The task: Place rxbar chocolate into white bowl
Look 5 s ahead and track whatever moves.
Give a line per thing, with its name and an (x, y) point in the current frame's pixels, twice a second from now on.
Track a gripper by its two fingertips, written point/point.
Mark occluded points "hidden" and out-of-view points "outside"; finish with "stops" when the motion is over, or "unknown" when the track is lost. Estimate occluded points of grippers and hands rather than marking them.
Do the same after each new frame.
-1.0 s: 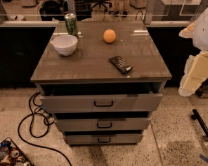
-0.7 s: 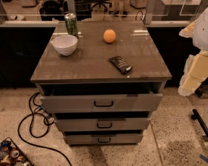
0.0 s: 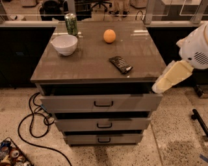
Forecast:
robot gripper: (155, 89)/(178, 43) (141, 85)/(172, 48) (133, 79)/(166, 46) (128, 75)/(161, 45) (123, 73)/(155, 47) (117, 69)/(146, 48) (114, 68)/(141, 49) (111, 68)/(138, 51) (109, 72)/(136, 56) (113, 69)/(131, 58) (117, 66)/(126, 59)

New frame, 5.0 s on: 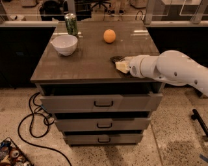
black rxbar chocolate bar: (122, 64) (126, 55) (129, 45) (125, 31) (112, 21) (104, 20) (96, 19) (86, 22) (77, 26) (72, 30) (67, 34)
robot gripper: (117, 66)/(126, 59) (121, 57)/(129, 49) (125, 47)/(133, 40) (121, 33)/(129, 26) (108, 25)/(115, 18) (101, 23)/(108, 16) (93, 23)/(99, 16) (82, 25)/(89, 18) (73, 29)/(80, 22) (69, 33)/(75, 26) (65, 37)/(71, 30)

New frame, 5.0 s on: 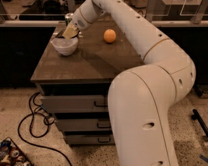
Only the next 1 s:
black rxbar chocolate bar: (67, 34) (67, 36) (69, 41)
robot gripper: (65, 37)/(71, 30) (63, 39)/(71, 31) (61, 43)/(73, 32)

